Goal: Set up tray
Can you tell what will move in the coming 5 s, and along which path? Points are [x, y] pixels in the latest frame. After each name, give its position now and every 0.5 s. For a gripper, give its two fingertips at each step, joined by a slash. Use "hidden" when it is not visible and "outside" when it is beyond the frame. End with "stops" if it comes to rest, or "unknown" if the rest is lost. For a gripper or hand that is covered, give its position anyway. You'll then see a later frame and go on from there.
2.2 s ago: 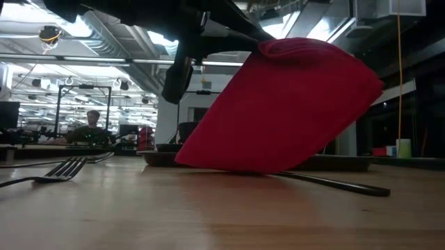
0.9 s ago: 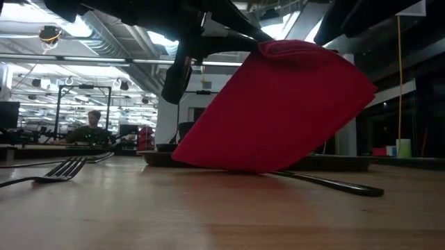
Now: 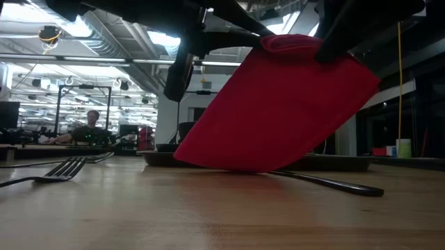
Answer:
red folded napkin: [277, 104] [277, 104] [274, 103] [271, 102] [272, 101] [275, 91] [277, 78] [280, 69] [291, 70] [303, 75] [303, 94]
robot's left gripper: [276, 42]/[276, 41] [276, 42]/[276, 41] [276, 42]/[276, 41] [281, 27]/[281, 26] [282, 28]/[285, 18] outside [228, 25]/[233, 9] [196, 55]/[200, 49] [202, 80]/[204, 78] [205, 83]/[205, 82] [206, 80]/[207, 80]
robot's right gripper: [317, 71]/[304, 73] [320, 73]/[308, 76] [322, 75]/[316, 77] [321, 77]/[319, 77] [322, 78]/[321, 78] [324, 58]/[323, 58] [316, 25]/[315, 26] [312, 14]/[311, 14] [314, 36]/[314, 36] [322, 39]/[322, 39] [311, 61]/[311, 60]

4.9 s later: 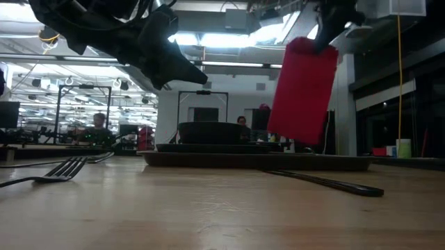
red folded napkin: [303, 91] [300, 106] [297, 121] [294, 130] [295, 133] [298, 136] [302, 141] [305, 145] [300, 145] stops
robot's right gripper: [315, 55]/[314, 55] [300, 83]/[299, 82] [293, 101]/[293, 100] [296, 113]/[296, 113] [296, 115]/[296, 115] [299, 126]/[299, 126] [307, 139]/[306, 139] [305, 144]/[305, 144] [302, 144]/[301, 144] [303, 150]/[302, 150] [302, 150]/[301, 150]

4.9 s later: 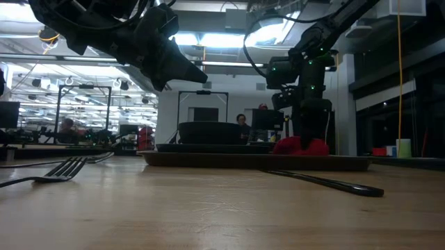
robot's left gripper: [207, 79]/[207, 79] [207, 79]/[207, 79] [206, 79]/[207, 79] [206, 80]/[206, 79] [206, 80]/[206, 79] [206, 80]/[206, 79] [206, 80]/[206, 79] [204, 71]/[204, 70] [177, 61]/[177, 61] [158, 82]/[158, 82] [153, 75]/[153, 75]
robot's right gripper: [302, 150]/[301, 150] [303, 150]/[303, 150] [299, 151]/[299, 151] [306, 159]/[305, 160] [303, 156]/[302, 156] [307, 153]/[306, 155] [308, 152]/[307, 154] [302, 106]/[302, 107] [304, 80]/[304, 80] [292, 74]/[292, 74] [286, 81]/[286, 81]

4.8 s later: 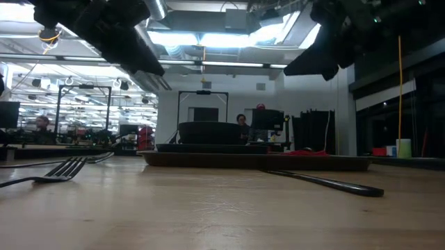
robot's left gripper: [164, 73]/[164, 73] [130, 81]/[129, 81] [120, 82]/[114, 76] [103, 94]/[85, 75] [80, 145]/[60, 130] [76, 165]/[56, 153] [84, 168]/[65, 154] [82, 179]/[63, 164] [80, 177]/[61, 159] [77, 176]/[62, 161] [77, 184]/[62, 170]
robot's right gripper: [284, 76]/[284, 76] [286, 83]/[286, 83] [286, 83]/[286, 83] [286, 83]/[286, 84] [286, 83]/[286, 84] [286, 83]/[286, 84] [287, 84]/[287, 85] [288, 87]/[288, 87] stops

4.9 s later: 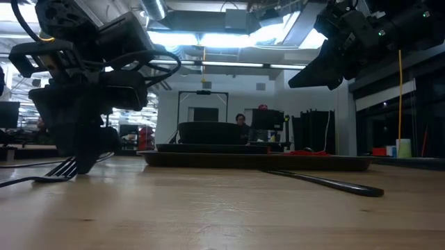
metal fork: [40, 176] [36, 177] [32, 177] [28, 178] [127, 153] [208, 126] [220, 86] [226, 62] stops
robot's left gripper: [76, 183]/[61, 168] [73, 184]/[57, 170] [71, 184]/[60, 176] [59, 180]/[57, 178] [109, 143]/[109, 143] [170, 79]/[170, 79] [184, 42]/[185, 42] [185, 35]/[185, 35] stops
robot's right gripper: [288, 88]/[288, 88] [288, 88]/[288, 88] [288, 88]/[288, 88] [288, 88]/[288, 88] [288, 88]/[288, 88] [286, 82]/[285, 82] [268, 37]/[268, 38] [253, 37]/[253, 37] [232, 44]/[232, 43] [220, 54]/[224, 48] [221, 60]/[225, 54]

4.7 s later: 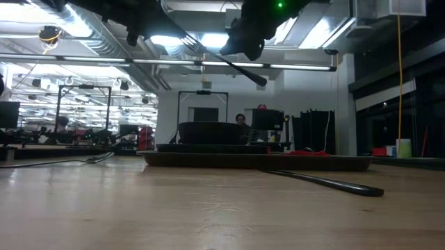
metal fork: [224, 60] [224, 60] [224, 60] [225, 58] [227, 55] [228, 55] [228, 55] [228, 54] [227, 53] [258, 63] [273, 67]
robot's left gripper: [185, 35]/[185, 35] [185, 37]/[185, 37] [185, 38]/[185, 37] [186, 35]/[186, 35] [186, 34]/[186, 34] [187, 33]/[187, 33] [188, 33]/[188, 33] [188, 34]/[190, 29] [174, 34]/[176, 29] [153, 55]/[153, 53] [140, 49]/[140, 49]
robot's right gripper: [221, 56]/[226, 49] [219, 63]/[224, 57] [217, 66]/[222, 60] [215, 61]/[219, 54] [216, 59]/[218, 55] [217, 58]/[218, 57] [217, 57]/[217, 56] [218, 57]/[219, 56] [219, 57]/[219, 56] [241, 72]/[242, 71] [259, 64]/[259, 64]

